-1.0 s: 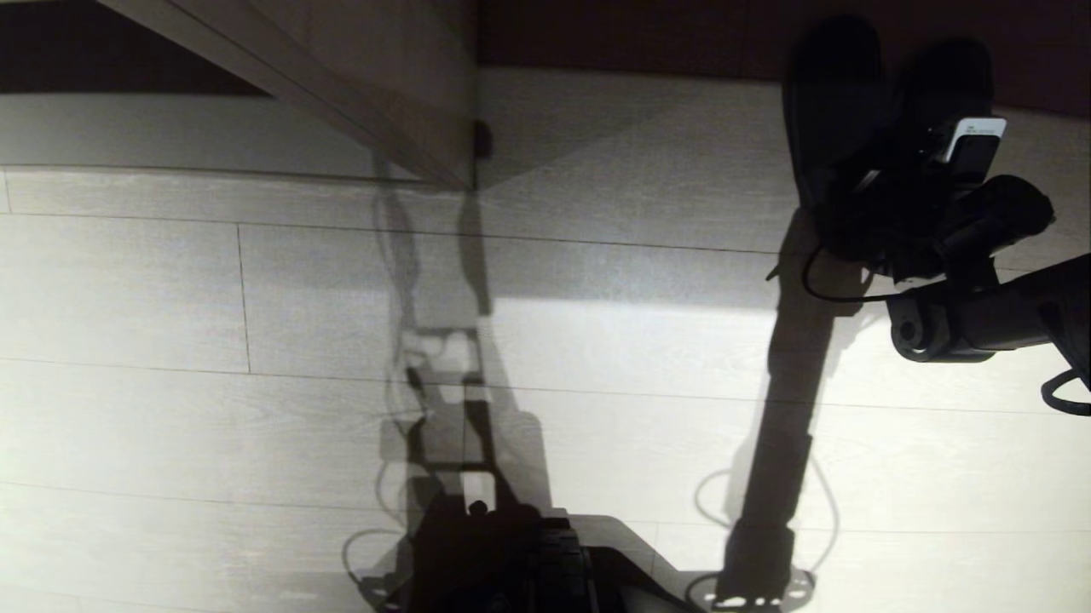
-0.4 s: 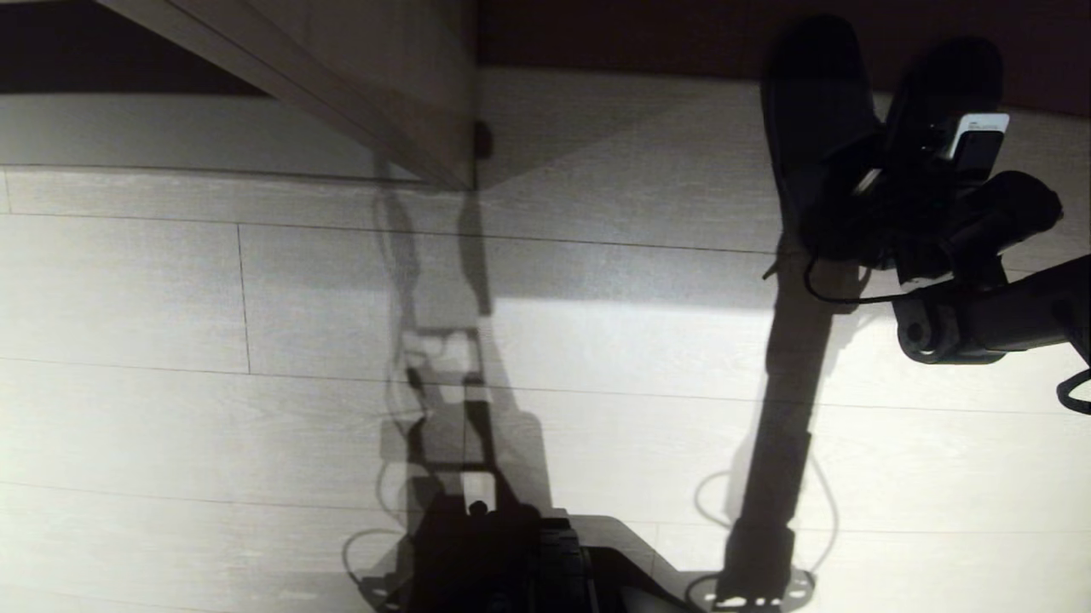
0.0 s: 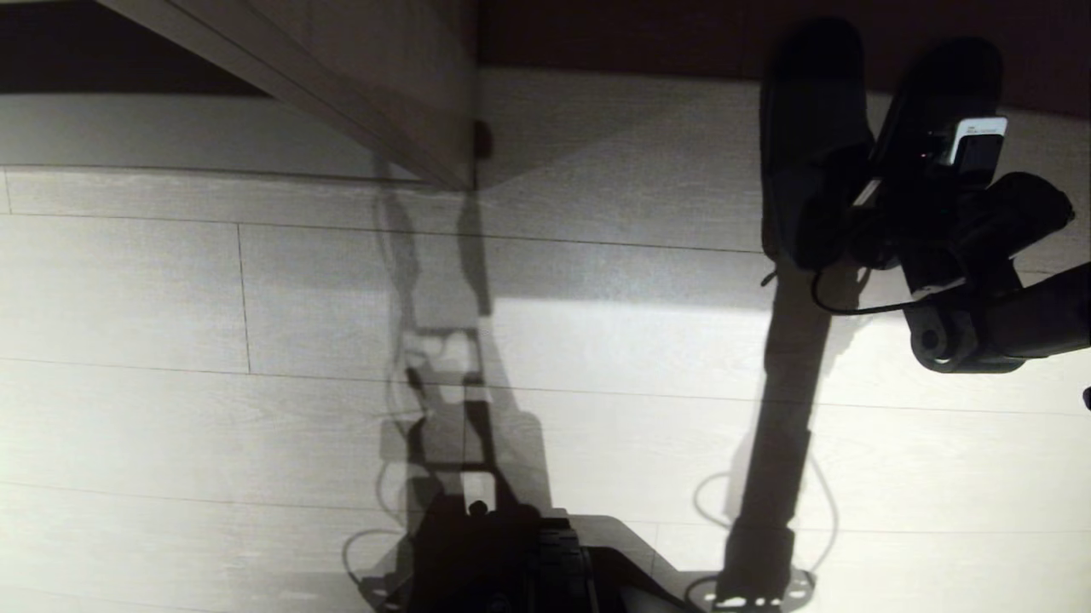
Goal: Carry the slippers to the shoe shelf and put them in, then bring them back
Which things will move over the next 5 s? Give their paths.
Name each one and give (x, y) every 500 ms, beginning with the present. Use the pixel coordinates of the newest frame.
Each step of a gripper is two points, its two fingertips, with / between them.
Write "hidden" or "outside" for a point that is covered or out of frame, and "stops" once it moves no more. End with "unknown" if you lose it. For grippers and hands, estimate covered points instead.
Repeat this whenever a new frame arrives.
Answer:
dark slipper: (817, 145) (805, 194) (831, 193) (820, 170) stops
robot's right gripper: (849, 144)/(933, 140) (842, 186)/(928, 182) (857, 167)/(952, 161) (854, 144)/(953, 138) (860, 158)/(964, 150) (873, 174)/(981, 164) (886, 210)/(998, 198) (948, 256)/(1008, 250) (1047, 306)/(1051, 306) outside outside

